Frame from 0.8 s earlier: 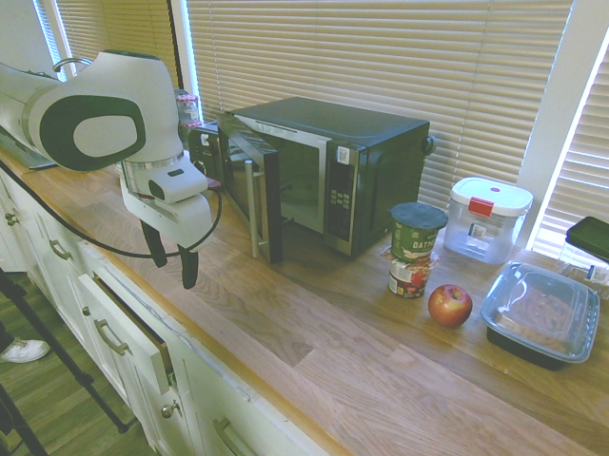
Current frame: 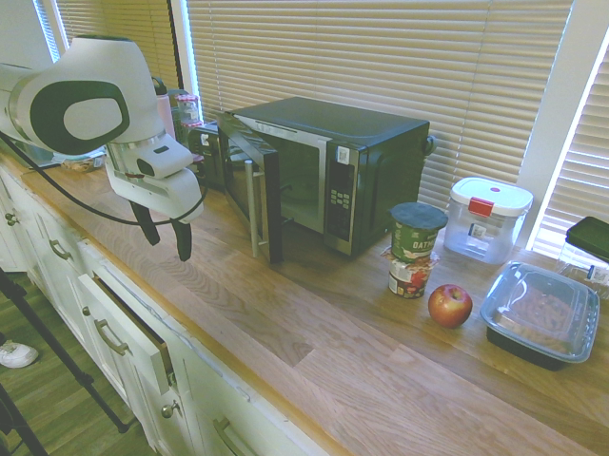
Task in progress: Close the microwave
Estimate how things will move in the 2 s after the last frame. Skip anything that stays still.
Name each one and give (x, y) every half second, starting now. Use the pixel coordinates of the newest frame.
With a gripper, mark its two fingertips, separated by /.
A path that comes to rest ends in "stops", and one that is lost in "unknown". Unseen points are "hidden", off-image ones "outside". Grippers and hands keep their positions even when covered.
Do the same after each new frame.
black microwave door: (249, 184) (249, 184) (249, 184) (260, 180) (270, 176)
gripper: (187, 250)/(159, 237) (200, 213)/(175, 203) (222, 185)/(202, 176) (258, 178)/(241, 168) (284, 172)/(268, 164)

